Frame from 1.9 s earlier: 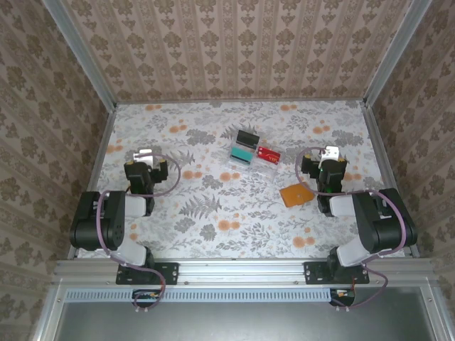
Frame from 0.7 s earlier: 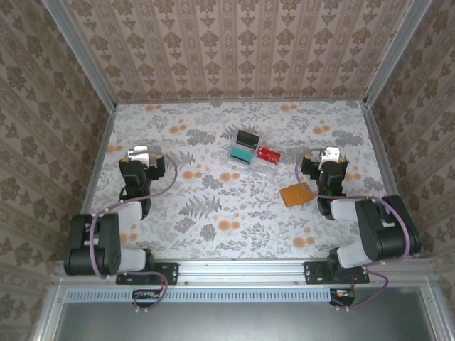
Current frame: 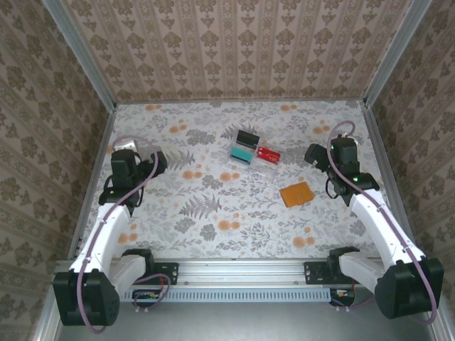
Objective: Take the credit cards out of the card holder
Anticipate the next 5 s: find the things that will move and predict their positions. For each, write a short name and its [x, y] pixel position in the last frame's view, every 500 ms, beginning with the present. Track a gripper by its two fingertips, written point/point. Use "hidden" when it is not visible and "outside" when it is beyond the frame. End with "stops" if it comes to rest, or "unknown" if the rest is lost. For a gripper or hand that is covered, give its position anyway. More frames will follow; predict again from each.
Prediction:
orange card holder: [296, 195] [296, 195] [296, 195] [273, 202] [252, 214] [246, 216] [244, 215] [244, 213] [244, 213] [243, 211] [241, 209]
robot's left gripper: [134, 165]/[158, 156] [142, 173]/[165, 165] [144, 174]/[167, 166] [154, 179]/[176, 172] [183, 188]/[202, 181] [220, 207]/[230, 204] [230, 213]/[238, 210] [231, 216]/[237, 213] [233, 215]/[238, 212] [234, 214]/[235, 213] [233, 207]/[233, 207]
robot's right gripper: [314, 151]/[338, 163] [293, 177]/[314, 190] [287, 189]/[306, 199] [264, 200]/[283, 200] [242, 207]/[262, 205] [254, 209]/[266, 212] [246, 208]/[256, 210] [249, 207]/[259, 209] [248, 213]/[256, 215] [247, 213]/[255, 215] [238, 203]/[250, 205]

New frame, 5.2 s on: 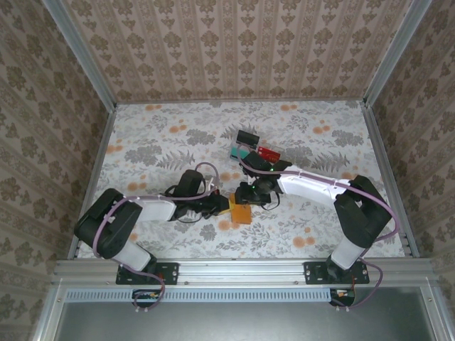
orange card holder: [240, 208] [240, 207] [239, 207] [237, 208] [236, 208] [231, 207] [227, 208] [230, 207] stops
robot's left gripper: [232, 208]/[232, 208] [231, 206]/[231, 206] [229, 207]/[229, 207] [226, 207]/[231, 204] [204, 204]/[221, 195] [177, 203]/[196, 191] [185, 205]/[202, 194] [209, 208]/[218, 202] [213, 203]/[221, 199] [215, 209]/[222, 205] [218, 211]/[226, 207]
robot's right gripper: [239, 202]/[249, 203] [239, 205]/[248, 206] [247, 204]/[249, 204] [249, 205]/[256, 205] [251, 205]/[254, 205] [235, 193]/[237, 193] [235, 194]/[237, 194] [256, 203]/[258, 203] stops

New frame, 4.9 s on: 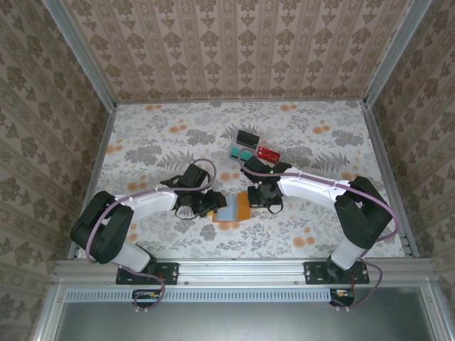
robot's left gripper: [216, 212]/[225, 207] [219, 211]/[227, 207] [227, 208]/[235, 203] [234, 204]/[241, 200] [239, 207]/[246, 203] [236, 202]/[241, 200] [219, 205]/[221, 203] [209, 209]/[211, 208] [215, 208]/[217, 207] stops
robot's right gripper: [257, 205]/[259, 205] [257, 205]/[259, 205] [257, 207]/[258, 207] [254, 205]/[261, 205] [260, 191]/[272, 192] [249, 189]/[258, 191] [226, 195]/[231, 195] [224, 202]/[228, 202] [227, 203]/[232, 203] [231, 206]/[236, 207] [230, 206]/[235, 207]

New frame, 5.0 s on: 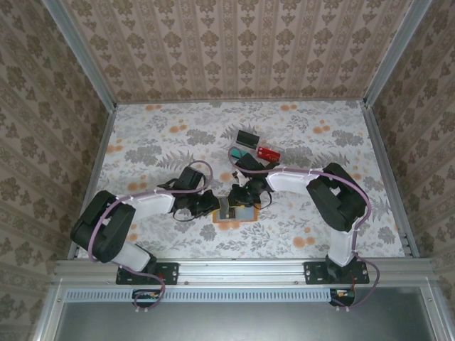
black credit card: [227, 207] [228, 208] [231, 208] [232, 206] [230, 205] [233, 200] [236, 191] [235, 163] [235, 146] [236, 137] [243, 131]
robot's left gripper: [217, 210]/[219, 209] [217, 210]/[219, 208] [217, 210]/[219, 208] [215, 208]/[218, 206] [219, 209]/[220, 208] [219, 209]/[221, 208] [215, 198]/[222, 195] [222, 165]/[228, 162] [232, 146]/[232, 146] [224, 145]/[228, 137] [183, 171]/[201, 158]
robot's right gripper: [230, 206]/[235, 207] [233, 206]/[235, 206] [239, 206]/[240, 206] [239, 203]/[240, 203] [233, 202]/[235, 203] [230, 202]/[232, 202] [240, 185]/[240, 185] [237, 159]/[237, 160] [239, 143]/[239, 144] [238, 139]/[238, 139] [247, 133]/[247, 133]

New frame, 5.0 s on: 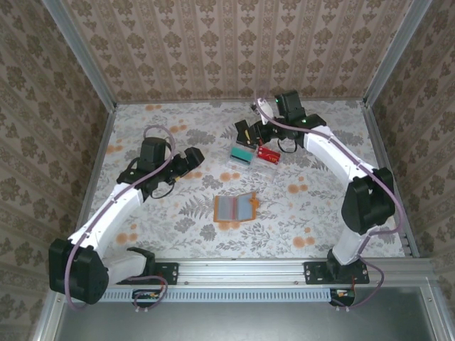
black credit card: [243, 131] [244, 131] [248, 134] [250, 137] stops
robot's left gripper: [184, 171]/[201, 158] [179, 181]/[199, 169] [181, 183]/[201, 171] [182, 182]/[202, 170] [183, 182]/[202, 170] [183, 183]/[202, 171] [176, 195]/[197, 184] [173, 199]/[194, 188] [180, 198]/[200, 188] [198, 195]/[209, 189] [214, 201]/[221, 198]
robot's right gripper: [247, 133]/[247, 133] [247, 131]/[247, 130] [251, 134]/[251, 133] [252, 138]/[253, 136] [251, 135]/[254, 132] [253, 130]/[265, 123] [225, 181]/[239, 179] [225, 203]/[241, 202] [231, 202]/[247, 201] [234, 205]/[247, 203] [237, 205]/[247, 203]

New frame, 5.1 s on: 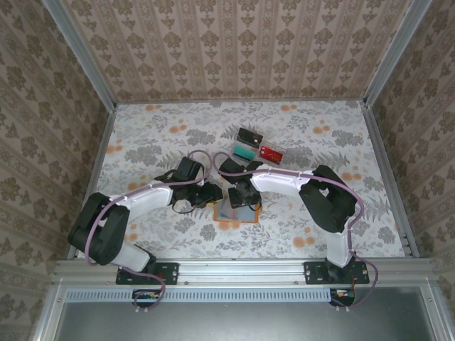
robot's left gripper: [216, 201]/[222, 198] [219, 201]/[223, 199] [221, 206]/[226, 204] [222, 208]/[228, 206] [225, 209]/[227, 208] [221, 200]/[224, 198] [221, 202]/[227, 199] [223, 202]/[229, 199] [225, 203]/[230, 200] [230, 201]/[234, 200] [235, 200]/[238, 198]
robot's right gripper: [238, 205]/[248, 203] [238, 204]/[247, 202] [239, 204]/[247, 203] [238, 203]/[245, 202] [234, 202]/[245, 202] [240, 202]/[246, 201] [240, 202]/[246, 201] [239, 202]/[246, 202] [238, 199]/[245, 199] [239, 197]/[246, 198] [242, 183]/[250, 185]

